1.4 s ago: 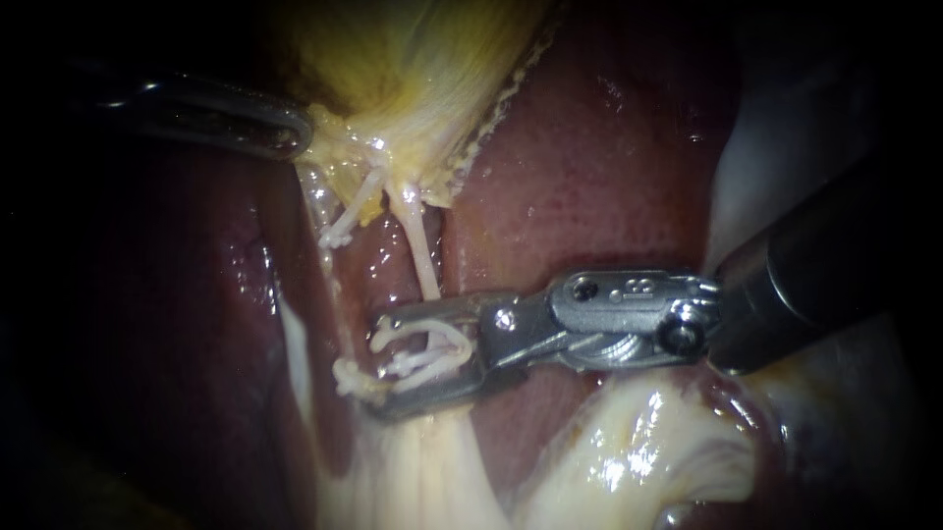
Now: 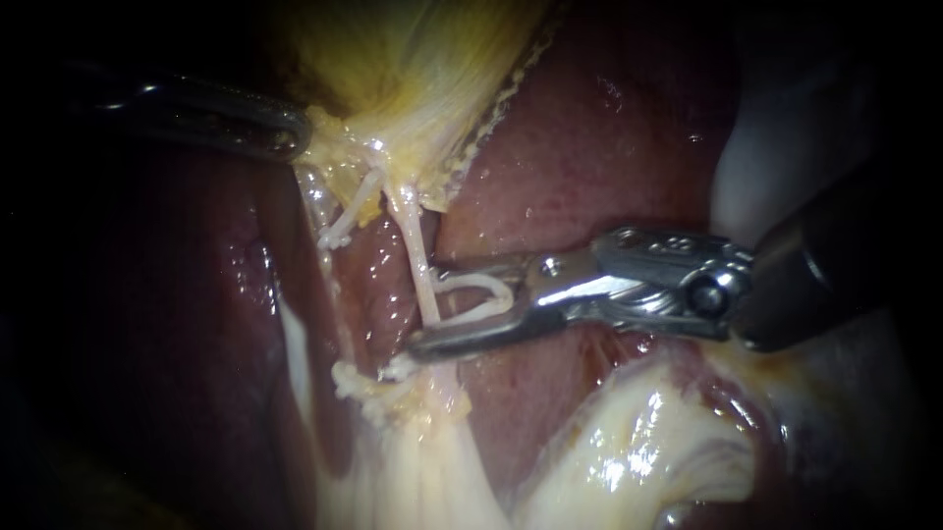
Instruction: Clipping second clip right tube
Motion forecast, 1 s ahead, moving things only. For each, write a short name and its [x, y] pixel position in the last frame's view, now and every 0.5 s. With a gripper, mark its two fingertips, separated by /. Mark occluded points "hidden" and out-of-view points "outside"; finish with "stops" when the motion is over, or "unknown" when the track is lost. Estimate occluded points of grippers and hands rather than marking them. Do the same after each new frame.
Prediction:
white surgical clip: [460, 306] [426, 340] [421, 350]
right gripper: [420, 274]/[408, 349] [385, 318]/[364, 393] [376, 342]/[364, 393]

